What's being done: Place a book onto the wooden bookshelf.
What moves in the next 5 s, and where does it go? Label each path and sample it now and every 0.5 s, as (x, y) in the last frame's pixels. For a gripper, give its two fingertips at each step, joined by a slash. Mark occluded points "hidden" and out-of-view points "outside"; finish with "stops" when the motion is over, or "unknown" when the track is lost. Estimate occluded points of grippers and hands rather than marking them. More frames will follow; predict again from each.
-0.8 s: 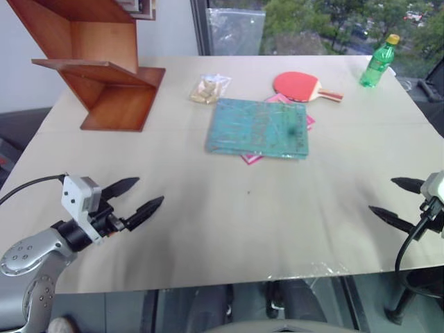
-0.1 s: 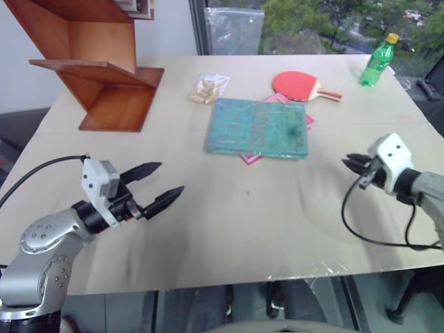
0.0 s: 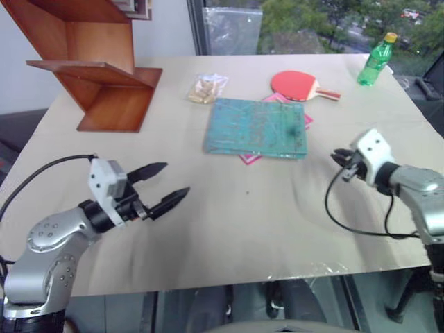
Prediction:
teal book: (257, 128) (246, 125) (241, 123) (241, 123) (241, 123) (248, 123) (234, 122) (232, 124) (230, 126) (189, 62) (147, 38)
pink book: (265, 127) (260, 126) (258, 126) (258, 126) (258, 126) (263, 125) (253, 126) (251, 129) stops
left gripper: (168, 164)/(190, 187) (175, 167)/(199, 190) (181, 166)/(205, 183) (193, 154)/(207, 155) (207, 132)/(215, 119) (218, 128)/(226, 119) (206, 130)/(210, 123) (203, 130)/(206, 124) (200, 131)/(203, 125) (160, 46)/(163, 39) (129, 25)/(131, 17)
right gripper: (330, 155)/(334, 151) (291, 152)/(295, 147) (275, 157)/(278, 152) (275, 177)/(286, 150) (271, 184)/(288, 142) (269, 182)/(289, 142) (268, 182)/(288, 142) (266, 180)/(285, 141) (264, 179)/(282, 141) (271, 170)/(290, 133) (269, 151)/(291, 113)

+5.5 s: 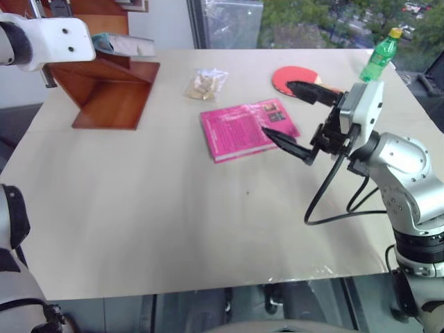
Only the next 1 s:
teal book: (103, 42) (96, 50) (92, 55)
left gripper: (105, 47)/(104, 37) (95, 57)/(79, 28) (79, 64)/(55, 18)
right gripper: (262, 128)/(286, 84) (248, 114)/(276, 62) (244, 116)/(271, 63)

